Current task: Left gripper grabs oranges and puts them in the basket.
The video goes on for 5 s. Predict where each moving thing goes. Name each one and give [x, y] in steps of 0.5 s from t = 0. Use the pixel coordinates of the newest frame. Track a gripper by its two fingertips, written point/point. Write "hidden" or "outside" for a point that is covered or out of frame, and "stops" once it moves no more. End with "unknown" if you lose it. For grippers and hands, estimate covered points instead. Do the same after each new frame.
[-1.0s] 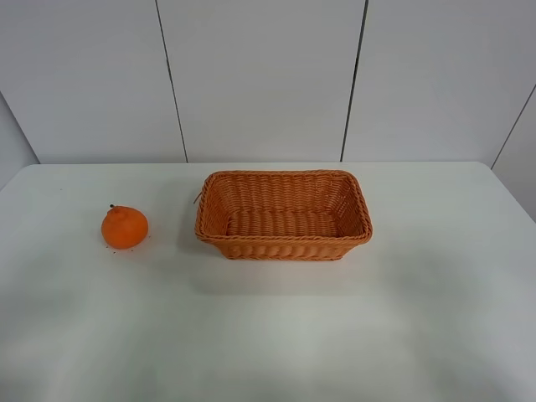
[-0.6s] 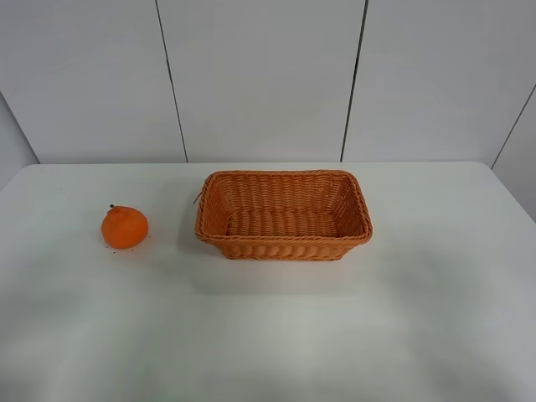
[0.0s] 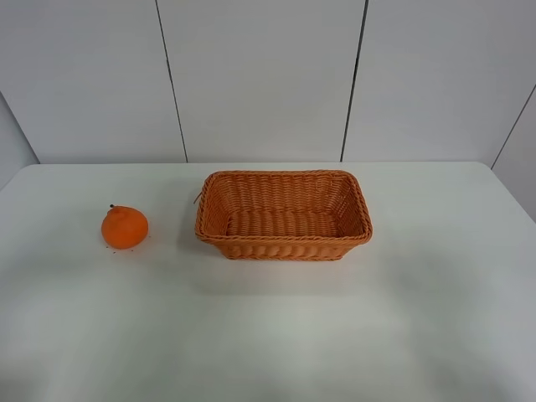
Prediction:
orange with stem: [125, 227] [125, 227] [125, 227] [125, 227] [125, 227] [124, 227] [121, 223] [110, 158] [174, 147] [251, 194] [281, 214]
black robot gripper: outside [3, 186]/[64, 185] [85, 173]/[128, 173] [93, 195]/[133, 195] [98, 212]/[137, 211] [101, 218]/[133, 221] [101, 214]/[123, 222] [86, 147]/[111, 158] [151, 134]/[175, 146] [233, 182]/[251, 193] [258, 204]/[284, 216]

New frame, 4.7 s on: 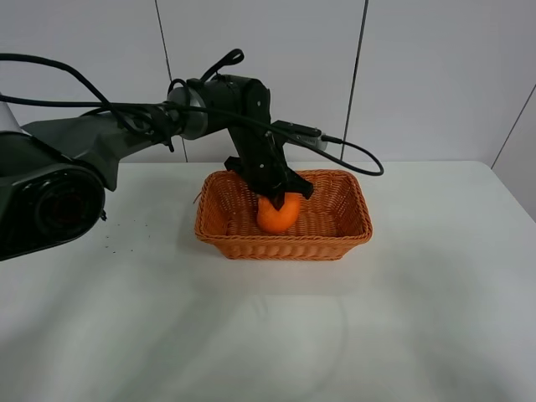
black robot gripper: [262, 199]/[278, 209] [256, 206]/[287, 219] [243, 188]/[281, 201] [210, 156]/[249, 164] [128, 147]/[166, 148] [82, 151]/[121, 149] [42, 171]/[76, 170] [2, 191]/[31, 191] outside outside outside

